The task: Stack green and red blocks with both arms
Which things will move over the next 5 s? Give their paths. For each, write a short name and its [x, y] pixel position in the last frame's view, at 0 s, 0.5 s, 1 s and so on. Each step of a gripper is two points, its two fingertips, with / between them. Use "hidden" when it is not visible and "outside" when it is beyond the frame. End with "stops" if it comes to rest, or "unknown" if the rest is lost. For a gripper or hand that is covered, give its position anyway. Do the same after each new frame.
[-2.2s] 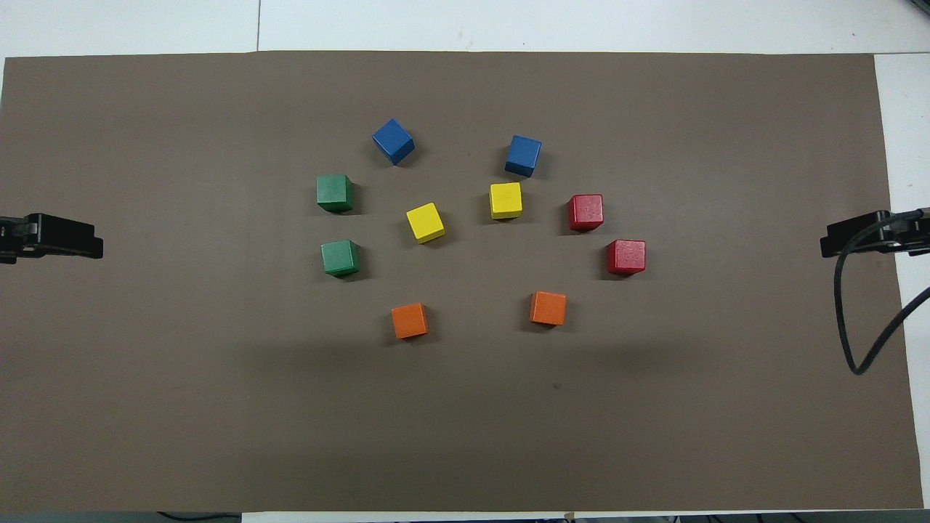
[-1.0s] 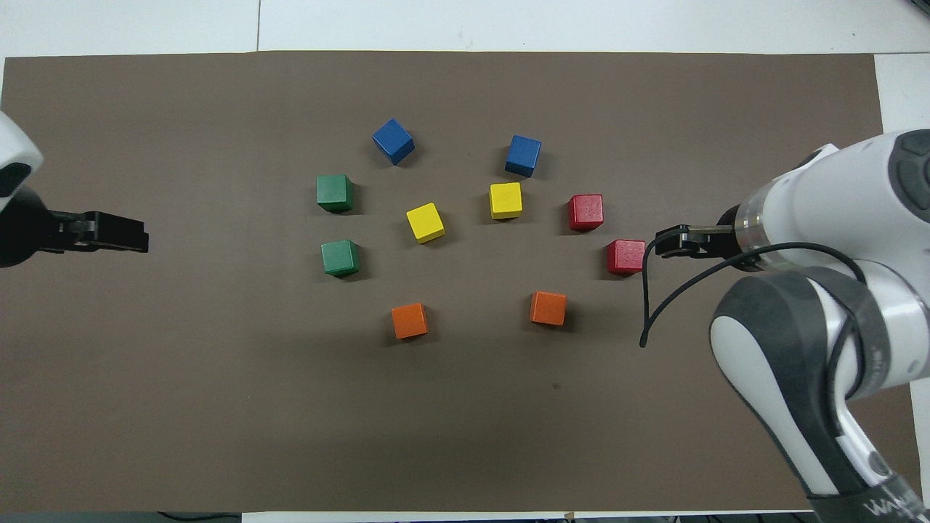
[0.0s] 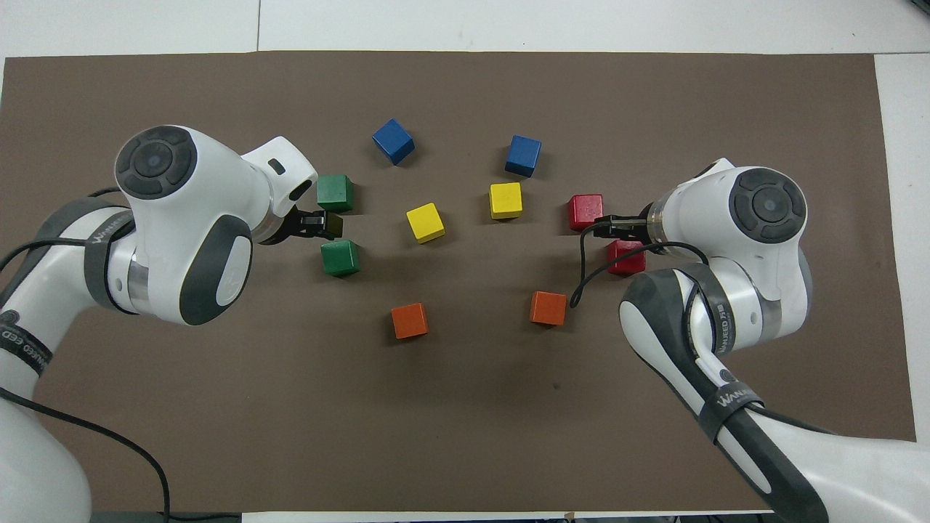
green block: [340, 259] [340, 259] [340, 259] [340, 259] [335, 255] [273, 239] [135, 244] [108, 259] stops
red block: [626, 257] [626, 257] [627, 257] [659, 250] [746, 222] [746, 224] [740, 230] stops
robot's left gripper: [330, 230]/[275, 229] [352, 239]/[301, 242] [365, 245]/[315, 249] [365, 258]/[319, 261] [358, 256]/[330, 259] [297, 230]/[267, 235] [120, 252]/[89, 254] [114, 262]/[85, 261] [125, 260]/[97, 259] [125, 256]/[87, 254] [132, 199]/[76, 199]
robot's right gripper: [660, 234]/[606, 230] [650, 232]/[599, 228] [644, 239]/[599, 236] [672, 231]/[642, 230] [765, 204]/[733, 204] [763, 205]/[732, 201] [754, 215]/[724, 212] [761, 218]/[714, 213] [758, 192]/[702, 182] [646, 179]/[591, 166] [615, 188]/[565, 176]

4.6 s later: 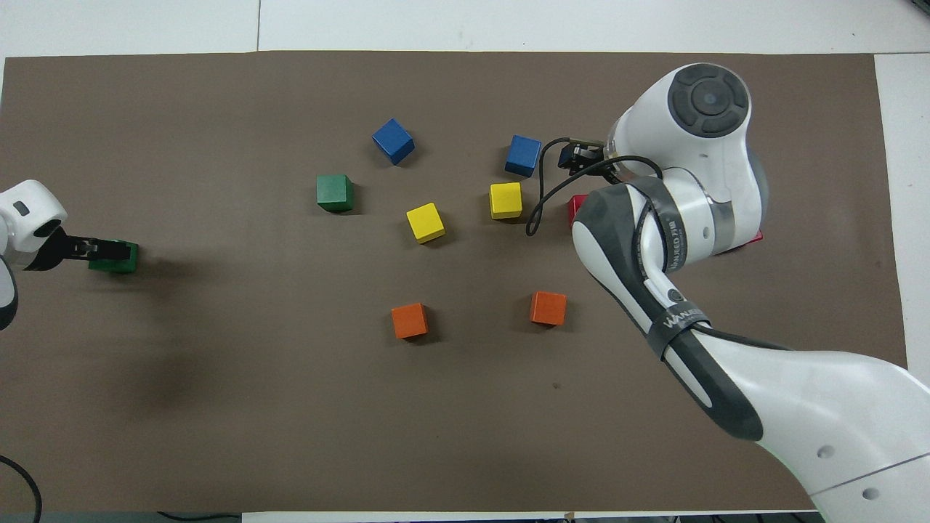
green block: [334, 192] [334, 192] [334, 192] [334, 192] [334, 192] [326, 192] [248, 187] [122, 207] [78, 239] [89, 246] [90, 247]
red block: [586, 212] [586, 212] [586, 212] [644, 199] [745, 191] [770, 210] [755, 227] stops
robot's left gripper: [122, 251]/[78, 249] [162, 184]/[105, 187] [305, 168]/[251, 172] [331, 163]/[280, 165] [353, 174]/[304, 174] [346, 179]/[317, 177] [274, 164]/[243, 164] [110, 195]/[77, 188] [97, 227]/[66, 219] [104, 234]/[73, 226] [106, 235]/[53, 221]
robot's right gripper: [630, 182]/[576, 169] [616, 190]/[565, 178] [607, 207]/[559, 197] [643, 196]/[612, 194] [790, 169]/[755, 170] [777, 201]/[745, 200] [769, 217]/[737, 219] [766, 215]/[735, 219] [764, 216]/[734, 222] [764, 219]/[733, 226] [780, 209]/[729, 222]

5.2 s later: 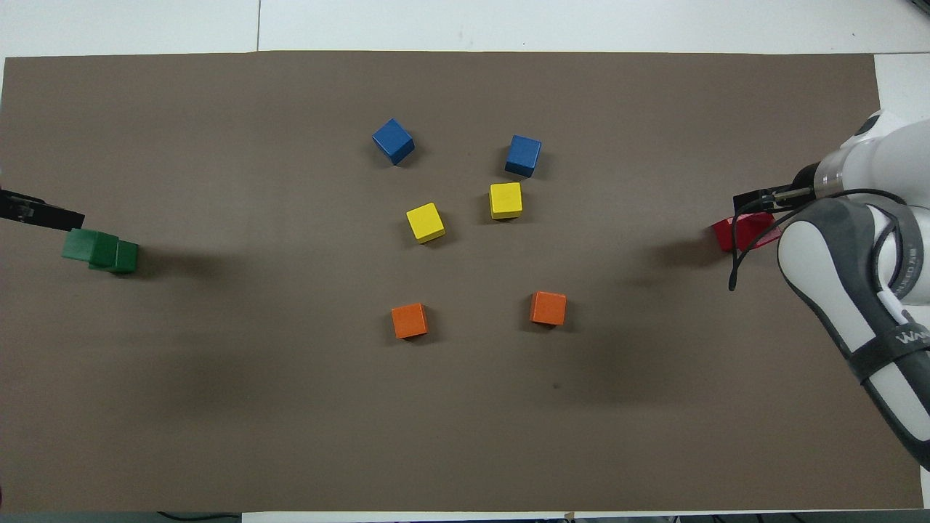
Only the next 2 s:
robot's left gripper: [75, 220]/[18, 204] [52, 201]/outside [37, 255]/outside [59, 262]/outside [64, 261]/outside
robot's right gripper: [796, 200]/[739, 208] [849, 227]/[775, 228] [897, 230]/[817, 230] stops

